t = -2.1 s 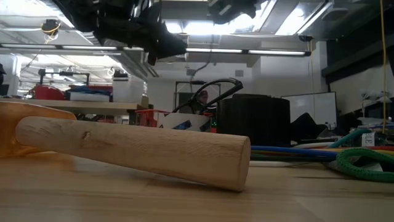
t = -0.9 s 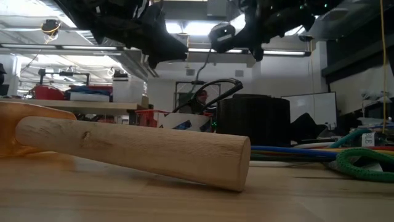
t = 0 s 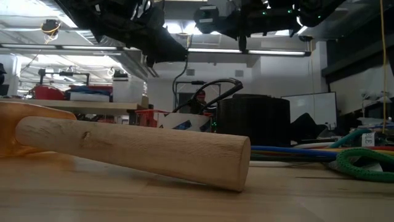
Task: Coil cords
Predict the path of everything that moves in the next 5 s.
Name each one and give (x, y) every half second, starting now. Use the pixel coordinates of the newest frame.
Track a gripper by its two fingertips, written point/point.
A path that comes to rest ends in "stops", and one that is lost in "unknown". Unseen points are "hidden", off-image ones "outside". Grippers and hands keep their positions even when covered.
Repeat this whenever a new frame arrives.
black cord winder: (207, 19) (206, 12) (206, 6) (205, 2) (205, 4) (195, 17) (192, 43) (190, 54) (194, 61) (199, 63) (204, 47)
dark teal cord: (183, 69) (183, 66) (183, 64) (182, 62) (181, 62) (193, 65) (201, 71) (195, 75) (194, 77) (190, 78) (177, 72)
robot's left gripper: (186, 58)/(188, 54) (185, 60)/(187, 57) (185, 60)/(187, 57) (184, 60)/(187, 57) (186, 58)/(186, 58) (199, 62)/(199, 62) (211, 49)/(211, 49) (206, 58)/(206, 58) (207, 56)/(207, 56) (192, 53)/(192, 53) (183, 59)/(183, 59)
robot's right gripper: (211, 28)/(211, 28) (209, 20)/(209, 20) (209, 17)/(209, 17) (208, 7)/(208, 8) (208, 9)/(208, 9) (198, 27)/(198, 27) (193, 50)/(193, 50) (194, 60)/(195, 61) (199, 74)/(199, 74) (206, 70)/(206, 70) (213, 53)/(213, 53)

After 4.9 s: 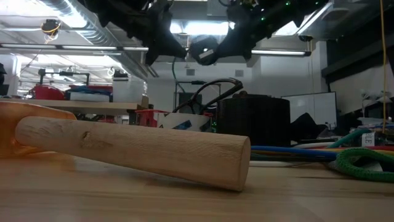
black cord winder: (204, 50) (203, 34) (202, 18) (201, 7) (201, 2) (201, 1) (201, 3) (198, 7) (194, 22) (188, 34) (187, 35)
dark teal cord: (177, 73) (179, 69) (181, 64) (187, 64) (185, 67) (182, 66) (185, 67) (192, 70) (196, 73) (193, 76) (190, 77)
robot's left gripper: (184, 56)/(184, 56) (181, 60)/(181, 60) (187, 52)/(187, 52) (186, 56)/(188, 51) (184, 59)/(186, 55) (183, 60)/(184, 59) (184, 59)/(184, 59) (198, 56)/(198, 56) (204, 53)/(204, 53) (199, 61)/(199, 61) (197, 65)/(197, 65)
robot's right gripper: (212, 56)/(212, 56) (213, 35)/(213, 35) (209, 19)/(209, 19) (209, 11)/(209, 11) (208, 4)/(208, 4) outside (211, 2)/(211, 2) (205, 1)/(205, 1) (200, 27)/(200, 27) (198, 45)/(198, 45) (191, 27)/(191, 27)

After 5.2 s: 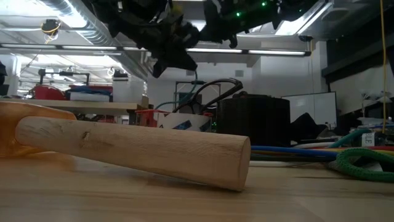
black cord winder: (187, 36) (191, 30) (194, 22) (193, 12) (199, 19) (201, 42) (194, 44) (191, 34) (195, 33) (197, 44) (193, 51)
dark teal cord: (189, 77) (184, 74) (180, 71) (184, 70) (195, 70) (194, 75) (192, 75) (180, 72) (182, 72) (188, 70) (186, 71)
robot's left gripper: (194, 68)/(194, 68) (183, 75)/(183, 75) (182, 76)/(182, 76) (186, 71)/(186, 71) (200, 53)/(200, 53) (202, 48)/(202, 48) (199, 54)/(199, 54) (181, 66)/(181, 66) (183, 63)/(183, 63) (194, 44)/(194, 44) (186, 52)/(186, 52)
robot's right gripper: (193, 39)/(193, 39) (204, 39)/(204, 39) (202, 28)/(202, 28) (200, 7)/(200, 7) (209, 27)/(209, 27) (209, 47)/(209, 47) (202, 41)/(202, 41) (199, 37)/(199, 37) (202, 37)/(202, 37) (204, 45)/(204, 45) (200, 51)/(200, 51)

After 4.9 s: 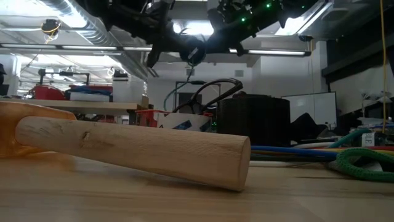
black cord winder: (193, 51) (195, 48) (197, 40) (198, 19) (198, 11) (196, 9) (194, 8) (192, 10) (188, 23) (184, 36) (187, 58)
dark teal cord: (187, 72) (181, 69) (177, 66) (174, 65) (174, 64) (172, 62) (172, 62) (174, 63) (178, 67) (182, 71) (179, 75)
robot's left gripper: (189, 50)/(189, 50) (179, 48)/(179, 48) (178, 48)/(179, 45) (180, 49)/(181, 42) (188, 35)/(188, 29) (188, 35)/(189, 30) (181, 47)/(184, 44) (179, 50)/(181, 48) (190, 55)/(190, 55) (198, 52)/(198, 52) (194, 55)/(194, 55)
robot's right gripper: (200, 52)/(200, 52) (201, 46)/(201, 46) (204, 41)/(204, 41) (205, 17)/(205, 17) (204, 14)/(205, 14) (202, 12)/(202, 12) (201, 11)/(201, 11) (199, 9)/(200, 9) (191, 11)/(191, 11) (188, 38)/(188, 38) (192, 58)/(192, 58)

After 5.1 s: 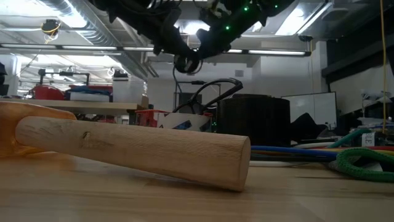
black cord winder: (187, 61) (190, 67) (188, 43) (187, 18) (188, 8) (195, 7) (196, 5) (196, 4) (195, 1) stops
dark teal cord: (179, 76) (170, 76) (172, 72) (174, 67) (177, 65) (180, 65) (183, 65) (186, 65) (183, 64) stops
robot's left gripper: (192, 55)/(192, 55) (180, 57)/(180, 57) (176, 61)/(176, 61) (186, 48)/(186, 47) (187, 47)/(189, 45) (186, 48)/(188, 46) (184, 50)/(186, 48) (183, 51)/(186, 49) stops
robot's right gripper: (193, 60)/(193, 60) (197, 66)/(197, 66) (202, 40)/(202, 40) (193, 16)/(193, 16) (194, 9)/(194, 9) (201, 7)/(201, 7) (204, 9)/(204, 9) (204, 4)/(204, 4) outside stops

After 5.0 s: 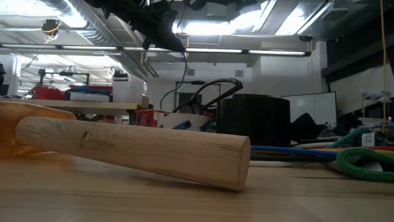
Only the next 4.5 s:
black cord winder: (195, 1) (189, 6) (185, 21) (184, 41) (190, 49) (192, 43) (192, 40) (193, 40) (193, 37) (189, 28)
dark teal cord: (181, 64) (189, 66) (192, 68) (192, 72) (188, 72) (186, 69) (185, 66) (182, 66) (177, 70) (175, 69)
robot's left gripper: (183, 50)/(183, 50) (196, 40)/(196, 40) (197, 41)/(197, 41) (198, 41)/(198, 41) (188, 34)/(188, 34) (177, 26)/(177, 26) (187, 23)/(187, 22) (185, 24)/(185, 24) (173, 37)/(173, 37) (171, 41)/(171, 41)
robot's right gripper: outside (199, 4)/(199, 4) (186, 22)/(186, 22) (190, 41)/(190, 41) (198, 55)/(198, 55) (201, 41)/(201, 41) (198, 38)/(198, 38) (201, 43)/(201, 43) (200, 40)/(200, 40) (196, 28)/(196, 28)

